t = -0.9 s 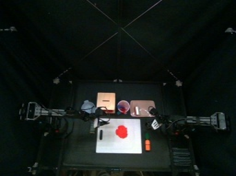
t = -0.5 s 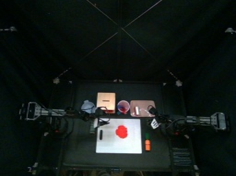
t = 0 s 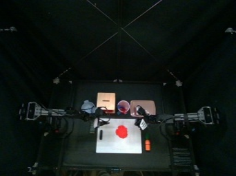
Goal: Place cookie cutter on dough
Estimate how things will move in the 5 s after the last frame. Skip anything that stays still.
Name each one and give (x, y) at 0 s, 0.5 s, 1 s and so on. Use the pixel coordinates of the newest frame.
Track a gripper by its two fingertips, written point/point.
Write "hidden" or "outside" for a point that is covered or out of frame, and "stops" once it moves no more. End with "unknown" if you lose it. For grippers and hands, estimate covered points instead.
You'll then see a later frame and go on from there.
metal cookie cutter: (137, 123) (126, 130) (120, 132) (121, 134) (121, 133) (119, 133) stops
robot's right gripper: (136, 126)/(137, 124) (121, 133)/(122, 131) (119, 135)/(120, 133) (119, 137)/(121, 134) (119, 136)/(121, 132) (119, 134)/(121, 130) (119, 134)/(121, 130) (120, 134)/(123, 129) (118, 136)/(121, 130) stops

